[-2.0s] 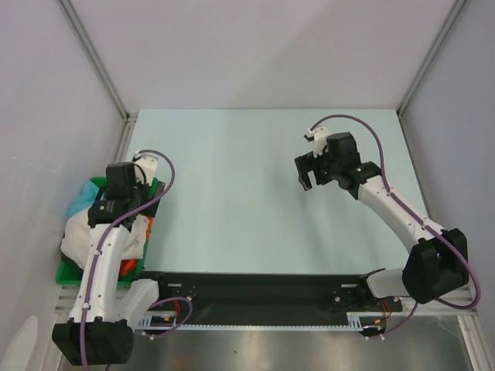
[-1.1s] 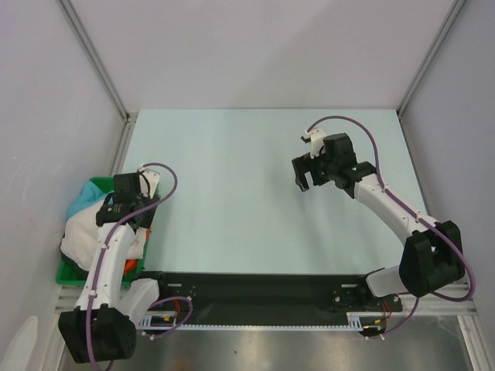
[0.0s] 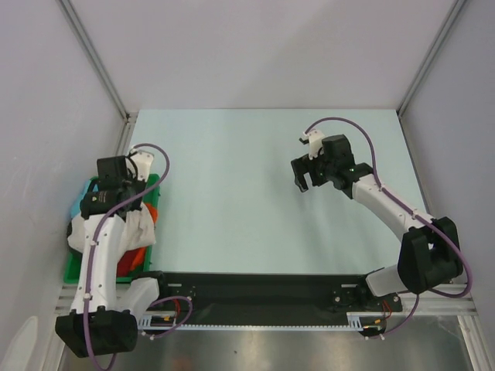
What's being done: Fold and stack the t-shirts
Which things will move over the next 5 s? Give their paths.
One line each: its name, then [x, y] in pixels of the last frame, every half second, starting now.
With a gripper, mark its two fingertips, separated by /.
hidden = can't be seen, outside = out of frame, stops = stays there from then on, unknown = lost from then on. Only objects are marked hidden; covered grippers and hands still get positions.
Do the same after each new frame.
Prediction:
cream t-shirt with green sleeves: [111, 228] [153, 177] [214, 163] [287, 181] [287, 181] [287, 181] [287, 181] [287, 181] [291, 174] [299, 160] [315, 177]
robot's left gripper: [134, 199]/[134, 199] [140, 139]/[140, 139] [228, 118]/[228, 118] [231, 136]/[245, 151] [175, 213]/[189, 225] [151, 235]/[165, 244] [153, 206]/[172, 220] [165, 172]/[185, 183] [171, 162]/[191, 170] [187, 130]/[208, 139] [211, 148]/[229, 160]
robot's right gripper: [296, 182]/[317, 170] [297, 165]/[320, 151] [327, 151]/[353, 144] [334, 157]/[360, 146] [297, 188]/[312, 170] [271, 201]/[278, 181] [267, 211]/[271, 192] [271, 217]/[274, 205] [267, 168]/[267, 168] [310, 85]/[310, 85] [342, 158]/[358, 146]

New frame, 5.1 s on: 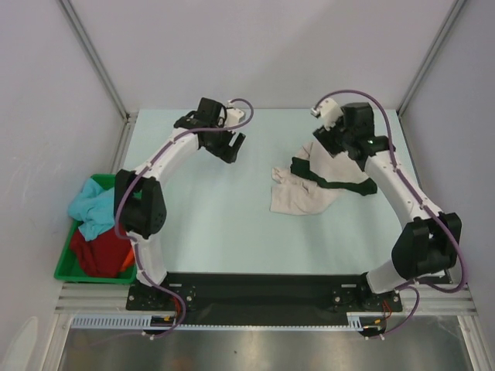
cream t-shirt with green sleeves: [319, 182] [319, 182] [319, 182] [319, 182] [319, 182] [319, 182] [319, 182] [319, 182] [313, 177] [294, 169] [273, 189]
robot's left gripper: [218, 149]/[235, 160] [242, 163]/[255, 170] [253, 166]/[265, 174] [254, 167]/[267, 175] [254, 166]/[266, 175] [253, 165]/[266, 174] [264, 162]/[275, 170] [277, 169]/[281, 173] [268, 171]/[268, 171] [243, 130]/[243, 130] [199, 131]/[199, 131]
robot's right gripper: [328, 145]/[343, 132] [323, 161]/[332, 152] [314, 173]/[322, 163] [312, 175]/[321, 165] [309, 180]/[317, 170] [317, 178]/[317, 178] [319, 176]/[319, 176] [320, 176]/[320, 176] [324, 169]/[324, 169] [342, 124]/[342, 124] [372, 128]/[372, 128]

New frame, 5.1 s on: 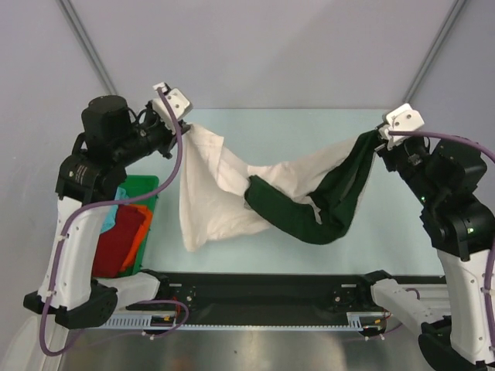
cream t-shirt with green sleeves: [269, 193] [272, 212] [271, 213] [271, 213] [271, 213] [271, 213] [270, 211] [269, 210] stops
robot's left gripper: [191, 126]/[191, 126] [209, 158]/[211, 159] [209, 150]/[216, 155] [228, 169]/[234, 174] [227, 168]/[231, 171] [228, 171]/[228, 171] [218, 143]/[218, 143] [215, 151]/[215, 151] stops
robot's right gripper: [379, 129]/[379, 129] [358, 164]/[360, 162] [341, 153]/[351, 146] [332, 171]/[341, 164] [331, 171]/[340, 164] [331, 173]/[340, 166] [330, 195]/[338, 187] [333, 216]/[340, 204] [332, 224]/[338, 212] [336, 223]/[339, 215] [336, 191]/[336, 190]

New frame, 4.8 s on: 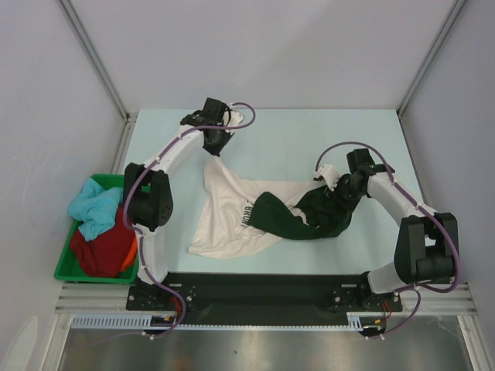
cream t-shirt with green sleeves: [269, 209] [270, 193] [280, 158] [284, 152] [287, 185] stops
robot's left gripper: [216, 153]/[216, 153] [216, 145]/[216, 145] [208, 87]/[208, 87] [200, 62]/[200, 62] [213, 123]/[213, 123] [213, 125]/[213, 125] [216, 130]/[216, 130] [220, 131]/[220, 131] stops
robot's right gripper: [337, 210]/[338, 210] [339, 155]/[340, 154] [366, 110]/[367, 110] [367, 149]/[368, 149] [354, 149]/[364, 142] [344, 190]/[351, 185] [347, 187]/[354, 183] [349, 189]/[356, 185] [351, 189]/[354, 187] [350, 189]/[355, 186] [354, 183]/[354, 183]

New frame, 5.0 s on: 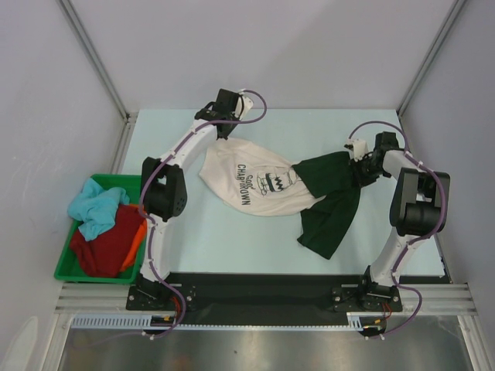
cream t-shirt with green sleeves: [288, 189] [290, 177] [302, 154] [312, 160] [304, 181] [295, 163] [296, 123] [306, 137] [311, 186] [298, 204] [292, 204]
robot's left gripper: [220, 130]/[220, 130] [219, 109]/[219, 109] [205, 64]/[205, 64] [127, 63]/[127, 63] [168, 82]/[168, 82] [202, 104]/[202, 104] [198, 64]/[198, 64] [114, 47]/[114, 47] [181, 78]/[181, 78] [207, 130]/[207, 130] [213, 112]/[213, 112]
robot's right gripper: [353, 185]/[353, 185] [374, 128]/[374, 128] [419, 64]/[419, 64] outside [493, 2]/[493, 2] [395, 70]/[395, 70] [453, 4]/[453, 4] outside [458, 6]/[458, 6] [359, 115]/[359, 115] [363, 81]/[363, 81]

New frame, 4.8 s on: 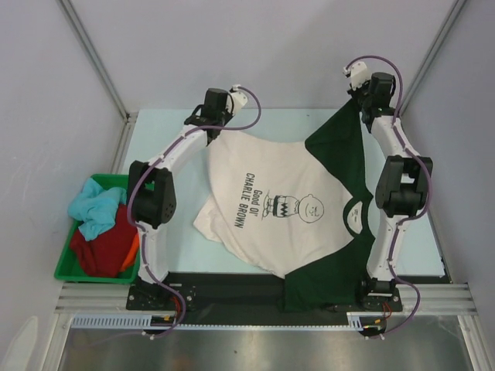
cream t-shirt with green sleeves: [293, 209] [290, 196] [286, 184] [285, 178] [285, 177] [285, 177] [286, 184] [287, 190] [287, 195] stops
robot's left gripper: [212, 119]/[212, 119] [209, 114]/[209, 114] [204, 103]/[204, 103] [218, 96]/[218, 96] [217, 92]/[217, 92] [213, 98]/[213, 98] [208, 110]/[208, 110] [209, 122]/[209, 122] [207, 145]/[207, 145] [200, 154]/[203, 156] [196, 155]/[203, 160]
robot's right gripper: [361, 95]/[361, 95] [351, 82]/[351, 82] [345, 76]/[345, 76] [369, 80]/[369, 80] [365, 82]/[365, 82] [368, 85]/[368, 85] [363, 110]/[363, 110] [367, 126]/[367, 126] [361, 150]/[361, 150] [357, 162]/[357, 162] [352, 163]/[352, 163]

